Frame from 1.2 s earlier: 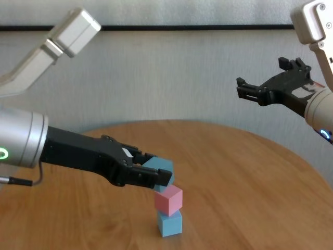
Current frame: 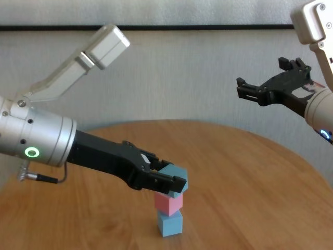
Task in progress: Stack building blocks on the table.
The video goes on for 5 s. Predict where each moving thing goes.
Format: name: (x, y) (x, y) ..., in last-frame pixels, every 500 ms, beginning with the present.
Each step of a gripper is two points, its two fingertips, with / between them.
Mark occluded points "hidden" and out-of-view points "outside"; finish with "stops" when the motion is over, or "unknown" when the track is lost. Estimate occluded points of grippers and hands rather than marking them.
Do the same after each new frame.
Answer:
robot's left gripper: (173, 164)/(183, 177) (172, 166)/(182, 180) (170, 165)/(179, 178) (170, 163)/(179, 177) (172, 164)/(181, 177) (172, 164)/(181, 178) (172, 163)/(182, 179) (169, 161)/(184, 182) (163, 161)/(179, 186) (136, 151)/(152, 175) (93, 102)/(118, 122)

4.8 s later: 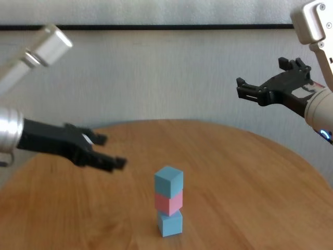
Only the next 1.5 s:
robot's left gripper: (110, 125)/(131, 146) (63, 70)/(96, 86) (38, 51)/(78, 65) (40, 51)/(79, 65)

